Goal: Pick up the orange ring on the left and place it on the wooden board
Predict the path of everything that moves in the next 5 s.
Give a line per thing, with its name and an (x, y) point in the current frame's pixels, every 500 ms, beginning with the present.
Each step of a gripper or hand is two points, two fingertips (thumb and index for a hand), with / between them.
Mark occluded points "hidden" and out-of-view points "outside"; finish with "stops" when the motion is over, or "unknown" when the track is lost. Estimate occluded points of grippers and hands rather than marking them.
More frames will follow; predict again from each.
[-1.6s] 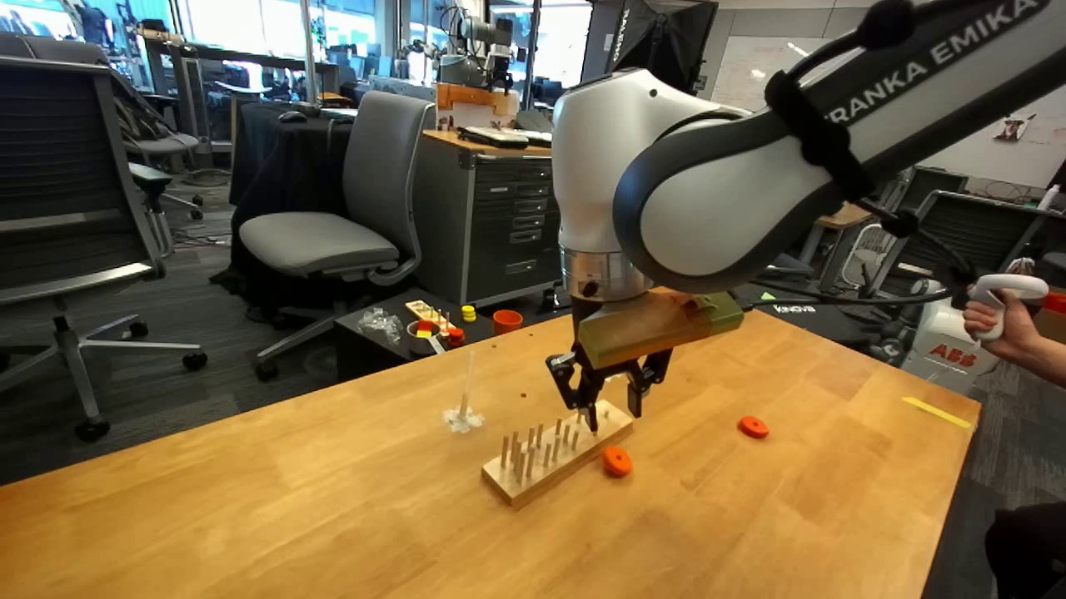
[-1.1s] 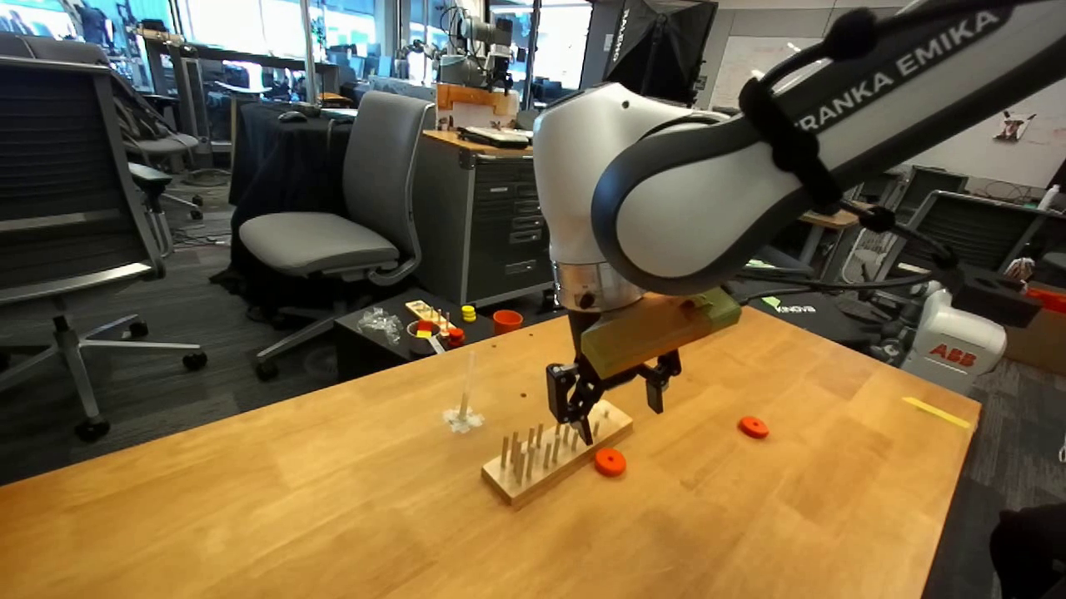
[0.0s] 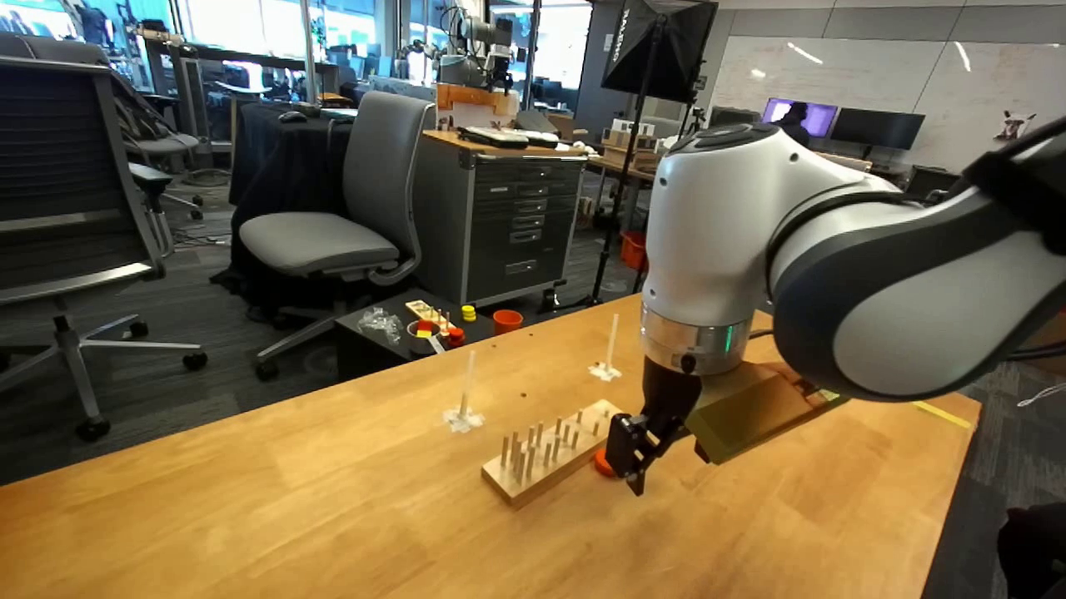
gripper: (699, 458)/(636, 488) (706, 440)/(645, 468) (705, 440)/(643, 468) (675, 401)/(611, 415) (680, 428)/(610, 435) (688, 415)/(628, 436) (689, 411)/(639, 443) (669, 415)/(618, 447) (648, 430)/(592, 456) (643, 431)/(585, 453) (640, 445)/(581, 464)

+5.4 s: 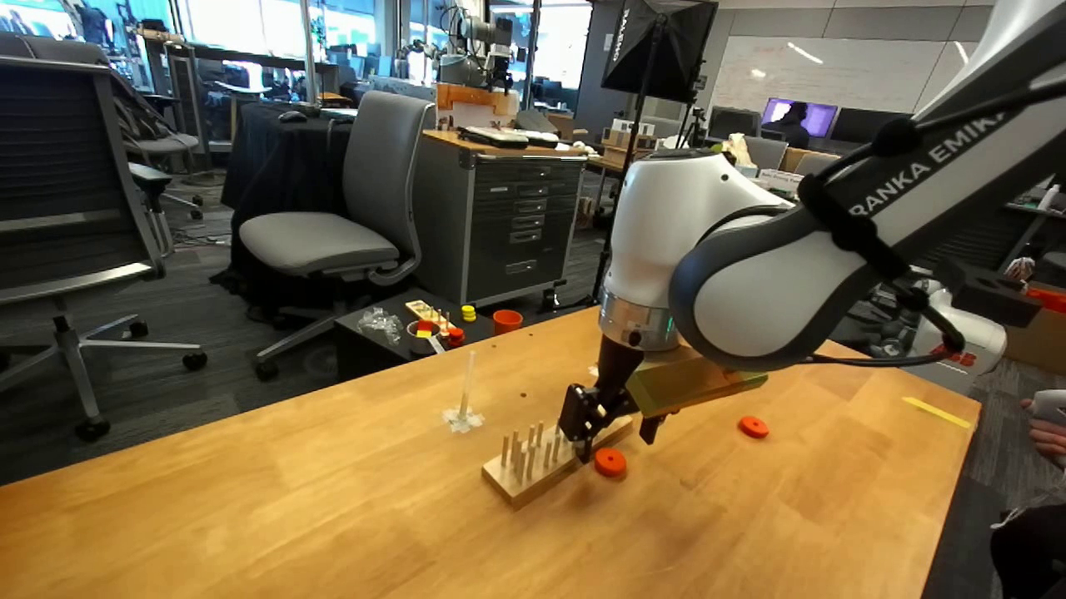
orange ring: (611, 461) (611, 462) (613, 464) (613, 464) (613, 464) (613, 464) (613, 464) (613, 464) (615, 458) (604, 432) (593, 406)
human hand: (1051, 394)/(1023, 403) (1057, 399)/(1030, 405) (1050, 392)/(1018, 394) (1043, 388)/(1005, 383) (1050, 386)/(1020, 385) (1060, 390)/(1038, 394) (1060, 397)/(1036, 402) (1057, 397)/(1029, 405) (1051, 384)/(1019, 383) (1039, 375)/(1009, 383) (1028, 366)/(999, 384)
gripper: (643, 441)/(584, 459) (642, 451)/(582, 468) (640, 458)/(579, 476) (630, 440)/(569, 457) (626, 429)/(565, 445) (630, 442)/(569, 460) (640, 454)/(579, 474) (630, 462)/(589, 475) (626, 456)/(598, 464) (618, 427)/(590, 433) (603, 403)/(576, 407)

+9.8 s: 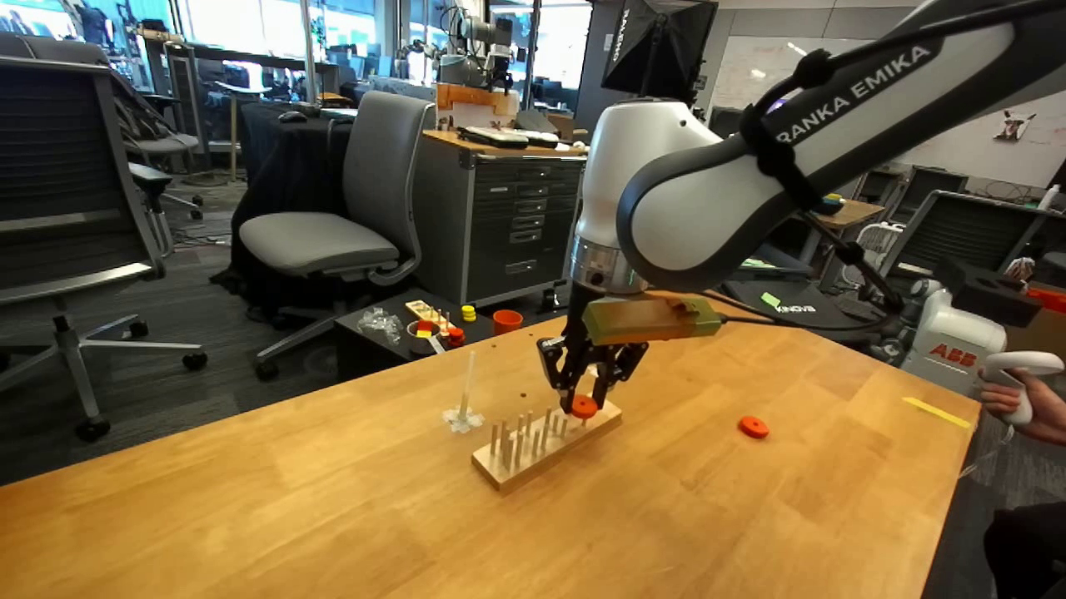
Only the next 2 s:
human hand: (1008, 369)/(979, 389) (1008, 377)/(979, 396) (1012, 358)/(983, 372) (1028, 284)/(987, 286) (1036, 246)/(979, 250)
gripper: (595, 406)/(567, 409) (599, 408)/(572, 412) (608, 417)/(580, 422) (612, 381)/(552, 387) (623, 269)/(564, 283)

